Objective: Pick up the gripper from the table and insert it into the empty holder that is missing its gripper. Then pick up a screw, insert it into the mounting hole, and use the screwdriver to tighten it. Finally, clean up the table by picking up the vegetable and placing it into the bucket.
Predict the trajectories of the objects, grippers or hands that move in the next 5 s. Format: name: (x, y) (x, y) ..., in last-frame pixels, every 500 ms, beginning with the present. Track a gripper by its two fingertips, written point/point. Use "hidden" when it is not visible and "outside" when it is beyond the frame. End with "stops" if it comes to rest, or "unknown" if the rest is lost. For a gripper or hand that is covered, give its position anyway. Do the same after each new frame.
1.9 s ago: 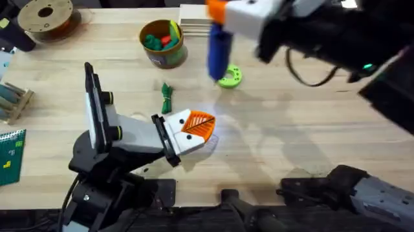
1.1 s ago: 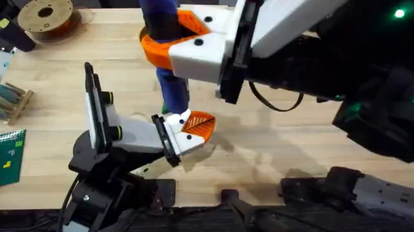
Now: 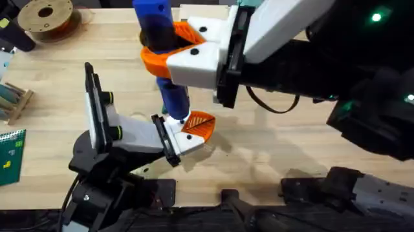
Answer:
blue electric screwdriver: (166, 57) (166, 58) (160, 38) (167, 46) (171, 52) (170, 54) (169, 56) (162, 41) (214, 30) (280, 60) (292, 69)
right gripper: (142, 53)/(149, 40) (142, 54)/(149, 41) (131, 21)/(140, 8) (141, 34)/(149, 20) (147, 41)/(155, 28) (146, 44)/(154, 31) (146, 48)/(154, 34) (138, 25)/(146, 12) (197, 17)/(205, 7) (261, 55)/(269, 47) (269, 70)/(279, 58)

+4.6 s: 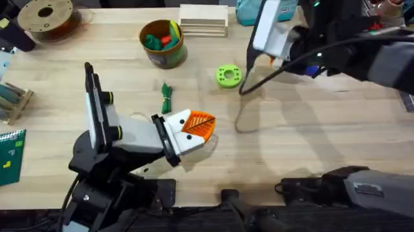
green toy vegetable bundle: (167, 98) (167, 98) (167, 98) (167, 98) (167, 98) (167, 98) (167, 98) (167, 98) (168, 95) (167, 75) (166, 51)
left gripper: (215, 117)/(215, 119) (211, 111)/(219, 125) (208, 106)/(222, 132) (205, 101)/(225, 137) (181, 85)/(210, 106) (153, 82)/(193, 84) (155, 94)/(191, 94) (157, 98)/(187, 97) (164, 94)/(173, 94) (162, 73)/(171, 73) (162, 50)/(171, 50)
right gripper: (273, 65)/(281, 57) (268, 71)/(278, 59) (263, 77)/(275, 61) (258, 80)/(272, 61) (251, 80)/(266, 62) (249, 79)/(264, 63) (250, 83)/(265, 66) stops

